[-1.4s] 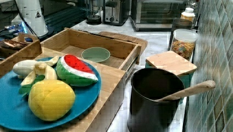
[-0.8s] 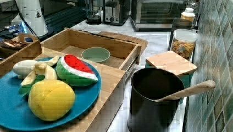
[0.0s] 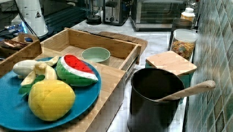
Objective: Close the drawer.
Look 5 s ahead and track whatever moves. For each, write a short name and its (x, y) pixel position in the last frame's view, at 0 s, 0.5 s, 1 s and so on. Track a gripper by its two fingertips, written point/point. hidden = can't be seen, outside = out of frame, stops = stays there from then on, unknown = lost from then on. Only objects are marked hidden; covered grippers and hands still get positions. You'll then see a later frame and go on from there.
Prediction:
wooden drawer: (91, 52) (91, 52) (91, 52) (91, 52) (89, 54) (87, 55) hidden hidden hidden hidden hidden
light green bowl: (96, 58) (96, 58) (96, 58) (96, 58) (94, 59) (92, 61) hidden hidden hidden hidden hidden
robot gripper: outside outside outside (115, 39)/(117, 40) (111, 40)/(114, 41) (107, 42)/(109, 43) (99, 49)/(102, 50) (91, 57)/(94, 58) (87, 62)/(90, 63) stops

